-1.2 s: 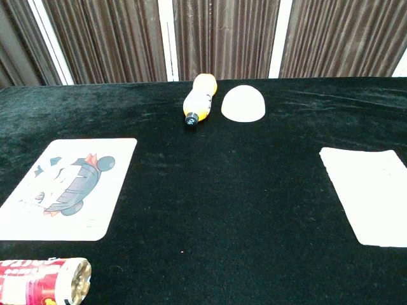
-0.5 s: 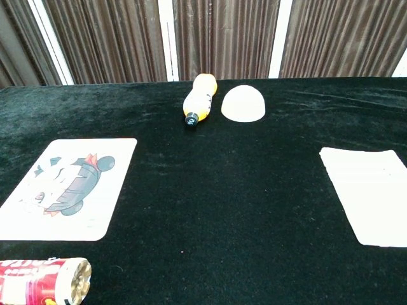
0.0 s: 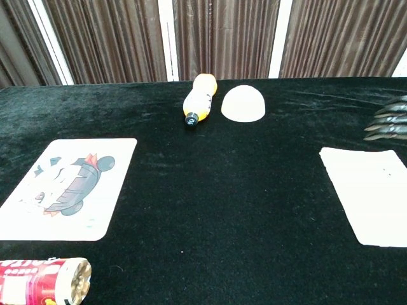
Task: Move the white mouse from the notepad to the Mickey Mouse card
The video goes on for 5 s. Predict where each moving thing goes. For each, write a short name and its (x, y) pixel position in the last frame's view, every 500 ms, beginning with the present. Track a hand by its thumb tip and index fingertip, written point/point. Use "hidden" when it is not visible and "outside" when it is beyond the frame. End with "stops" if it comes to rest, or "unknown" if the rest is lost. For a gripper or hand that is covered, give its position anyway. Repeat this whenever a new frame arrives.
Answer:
white computer mouse: (380, 180) (380, 180) (380, 180) (352, 167) (269, 184) (225, 209) (222, 212) stops
left robot hand: outside outside outside outside outside outside outside outside outside (169, 217)/(238, 176) (198, 232)/(249, 211)
right robot hand: (406, 172)/(364, 139) (402, 190)/(333, 169) (397, 197)/(344, 177) (371, 184)/(327, 164) (292, 194)/(244, 188) (248, 214)/(199, 217) (263, 197)/(181, 195) (379, 133)/(310, 109) outside outside outside

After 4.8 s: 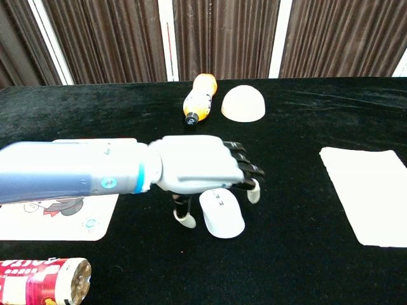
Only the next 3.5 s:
white computer mouse: (222, 213) (220, 213) (179, 180) (81, 165) (57, 186) (61, 187) stops
left robot hand: (194, 226)/(254, 202) (205, 240)/(241, 224) (167, 207)/(205, 192) (66, 185)/(104, 176) (37, 207)/(76, 199) (34, 196)/(106, 194) (32, 135)/(94, 102) (0, 67)/(20, 27)

